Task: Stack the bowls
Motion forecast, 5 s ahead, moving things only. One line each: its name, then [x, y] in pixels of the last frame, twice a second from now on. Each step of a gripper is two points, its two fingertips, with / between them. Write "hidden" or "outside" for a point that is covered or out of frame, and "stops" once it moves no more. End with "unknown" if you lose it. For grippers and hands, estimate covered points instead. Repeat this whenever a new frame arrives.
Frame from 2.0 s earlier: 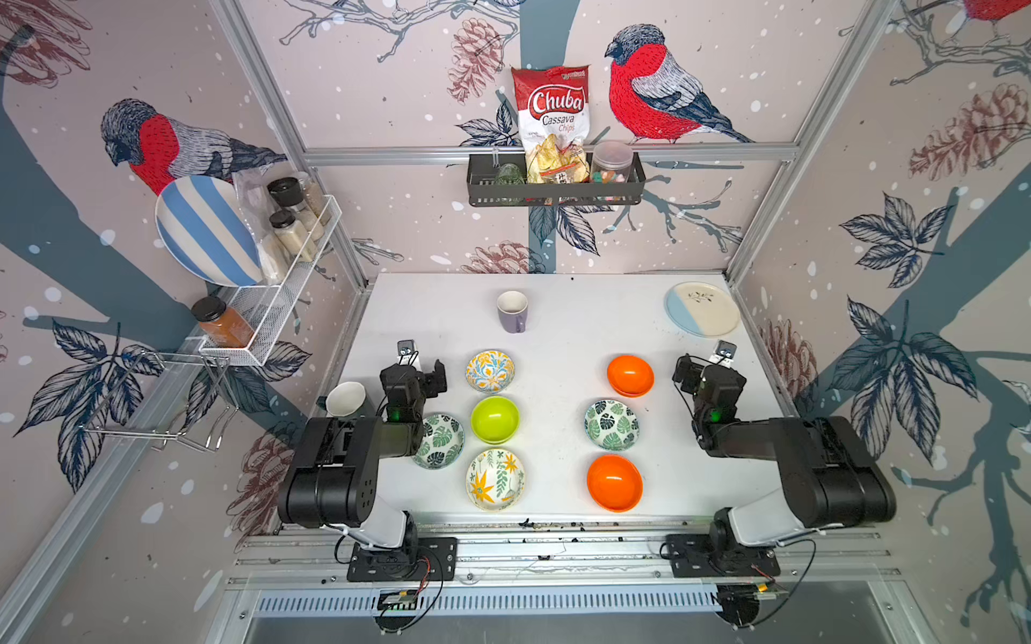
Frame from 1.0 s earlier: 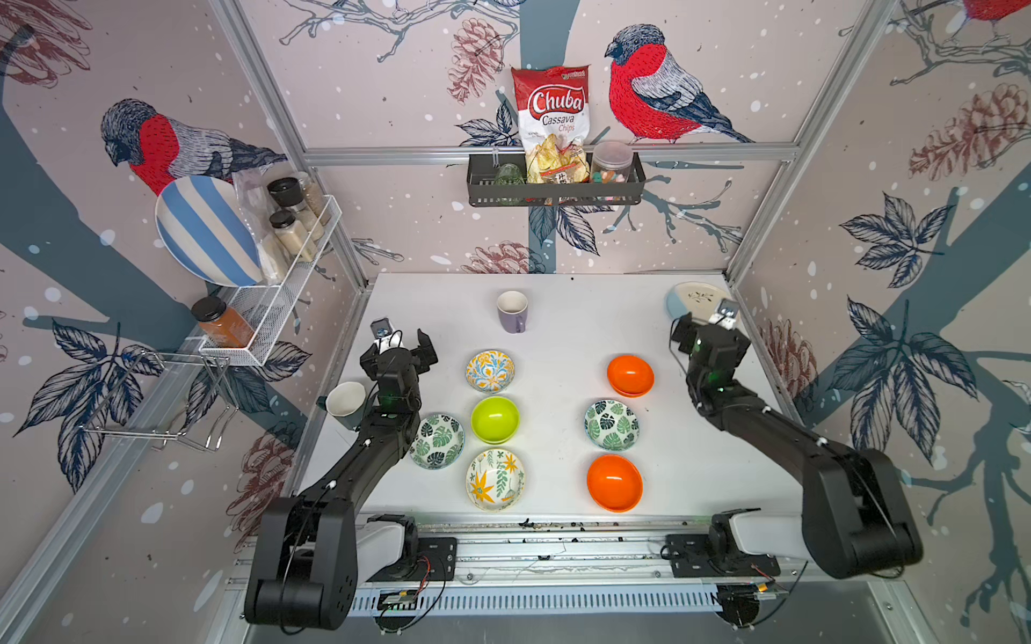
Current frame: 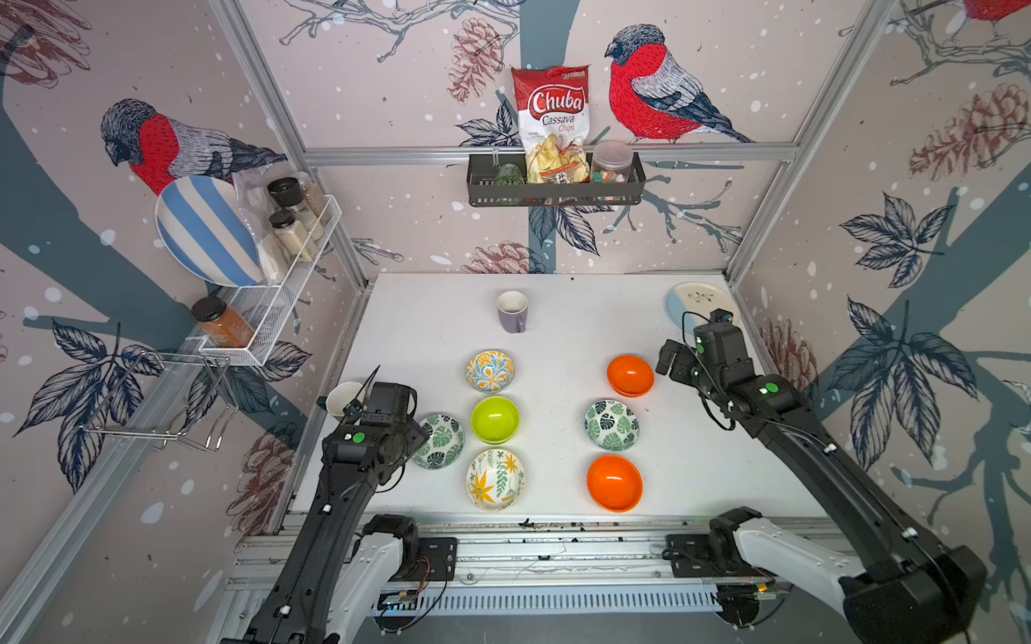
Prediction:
green leaf-patterned bowl: [437, 440] [437, 440] [438, 437] [457, 421] [495, 396] [539, 394] [546, 395] [547, 395] [570, 380] [613, 382] [610, 405]
robot's left gripper: [388, 462]/[414, 435] [401, 469]/[416, 453] [415, 464]/[421, 457] [409, 439]/[411, 438] [459, 391]/[460, 390] [514, 394]/[516, 394] [521, 393]/[523, 393] [521, 395]/[522, 395] [462, 392]/[502, 383] [439, 418]/[478, 407] [437, 422]/[476, 412]
robot's right gripper: [663, 351]/[706, 365] [663, 356]/[706, 369] [662, 357]/[705, 370] [661, 358]/[704, 371] [640, 349]/[677, 358] [579, 369]/[603, 372] [569, 391]/[580, 392] [568, 395]/[570, 395] [598, 373]/[599, 373] [636, 391]/[637, 392] [633, 414]/[634, 415]

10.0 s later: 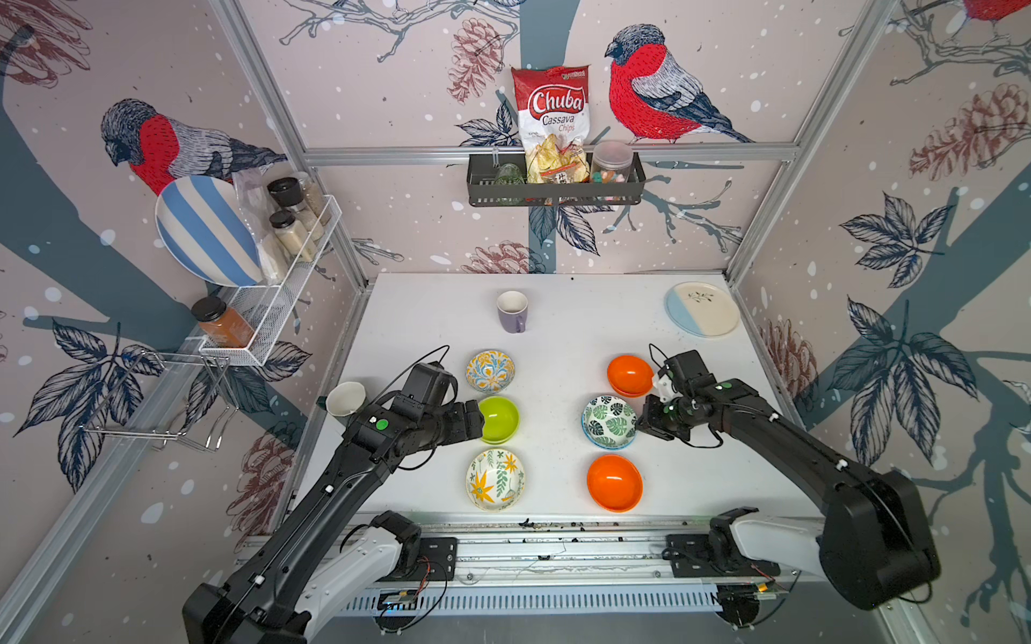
white bowl with yellow flower: [495, 478] [495, 478] [495, 478] [495, 478] [500, 473] [512, 469] [535, 433] [549, 424] [553, 425] [561, 411] [603, 398]
robot's left gripper: [443, 429]/[482, 420] [443, 435]/[479, 425] [451, 479]/[475, 471] [461, 484]/[472, 481] [474, 480]/[476, 479] [486, 474]/[487, 474] [509, 433]/[511, 433] [526, 421]/[527, 421] [528, 422]/[529, 422] [502, 415]/[534, 411] [453, 424]/[479, 418]
robot's right gripper: [636, 427]/[640, 429] [633, 412]/[645, 417] [634, 408]/[647, 413] [633, 412]/[646, 417] [632, 415]/[645, 420] [631, 405]/[646, 412] [596, 391]/[624, 397] [578, 407]/[589, 408] [575, 416]/[579, 417] [584, 409]/[585, 409] [630, 397]/[631, 398]

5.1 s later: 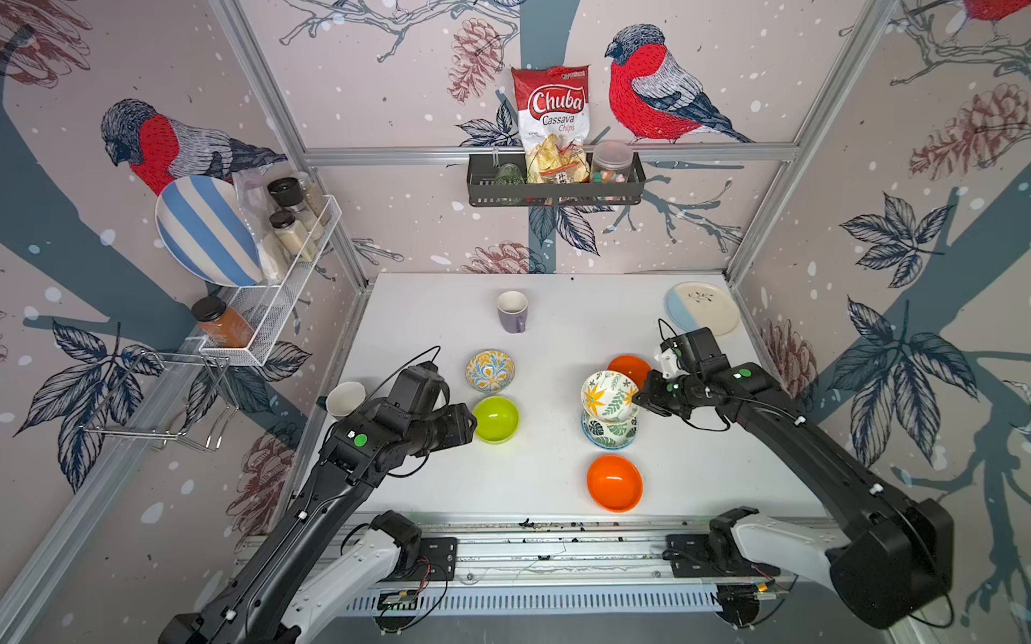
white bowl with yellow flower: [609, 396] [610, 408] [609, 411] stops
robot's right gripper: [634, 400]/[635, 400] [635, 412]/[635, 413] [633, 415]/[634, 415] stops

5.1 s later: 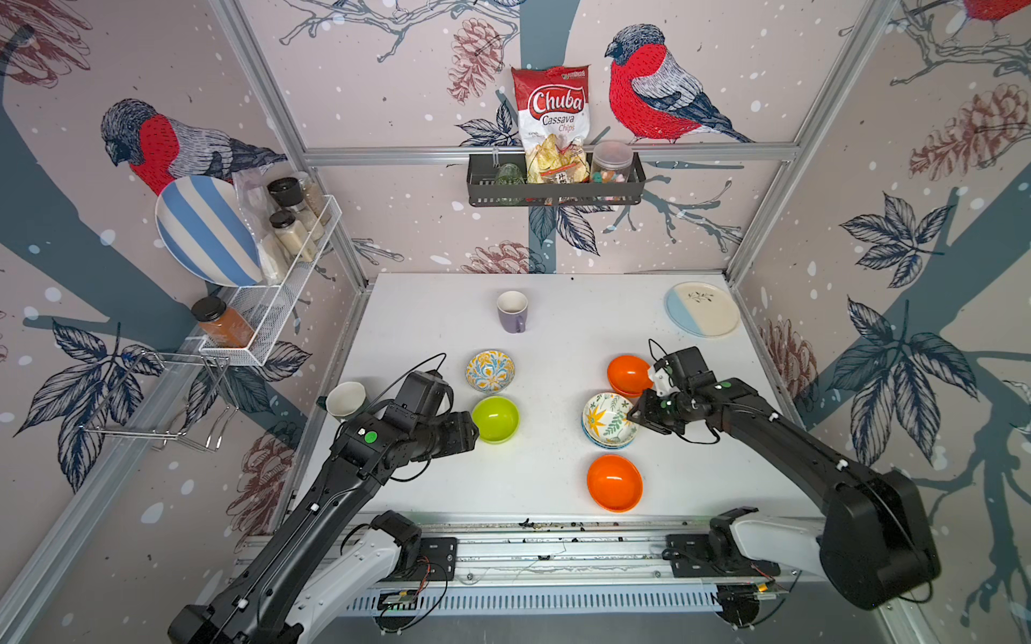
blue and yellow patterned bowl: [490, 370] [490, 370] [490, 370] [490, 370] [490, 370] [490, 370] [490, 370] [491, 370] [494, 363] [514, 368] [547, 397]
robot's left gripper: [448, 438]/[477, 432] [448, 439]/[477, 432] [448, 439]/[477, 432] [446, 431]/[475, 424] [450, 380]/[473, 372] [459, 379]/[476, 372] [464, 384]/[473, 379] [467, 381]/[471, 378] [470, 373]/[471, 372] [487, 366]/[489, 366] [524, 406]/[526, 406]
robot's right gripper: [628, 417]/[637, 421] [635, 413]/[642, 416] [635, 414]/[640, 417] [635, 406]/[648, 412] [642, 403]/[656, 410] [642, 403]/[656, 410] [642, 405]/[654, 412] [641, 408]/[651, 413] [641, 407]/[651, 412] [644, 392]/[655, 397] [605, 406]/[619, 408]

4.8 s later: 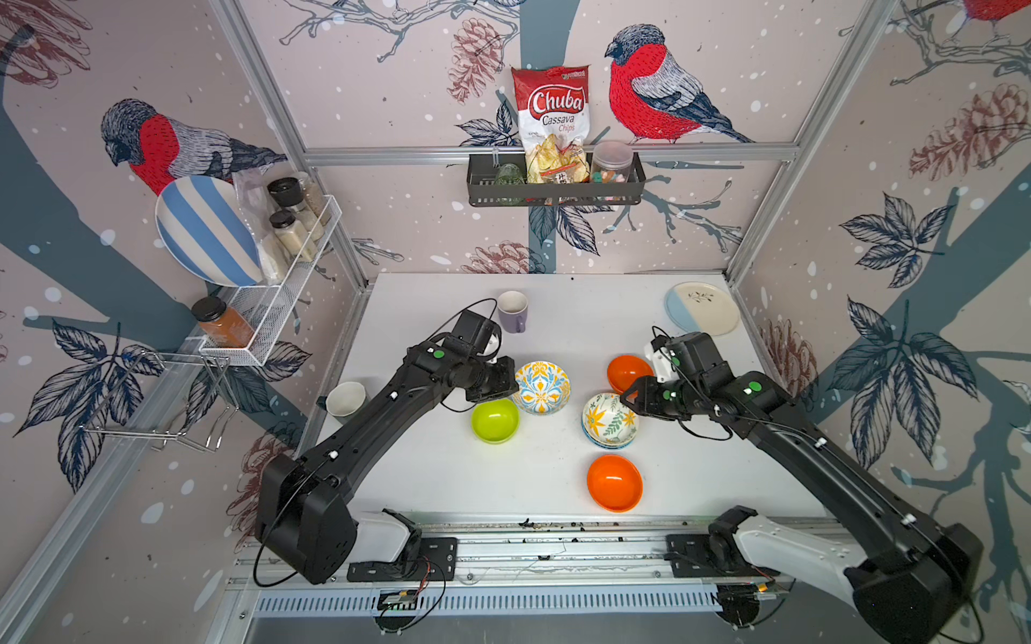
blue and yellow patterned bowl: [541, 386] [556, 414] [557, 415] [558, 415] [566, 405] [594, 388] [609, 401] [609, 406] stops
robot's left gripper: [516, 388]/[517, 387] [530, 411]/[531, 411] [530, 413]/[532, 412] [530, 414]/[531, 413] [508, 406]/[544, 401] [462, 410]/[497, 402] [451, 421]/[487, 413] [450, 424]/[485, 416] stops
robot's right gripper: [621, 399]/[635, 402] [588, 410]/[600, 411] [581, 413]/[590, 414] [579, 416]/[582, 416] [587, 405]/[588, 406] [619, 394]/[620, 394] [635, 407]/[636, 408] [633, 412]/[634, 413] stops

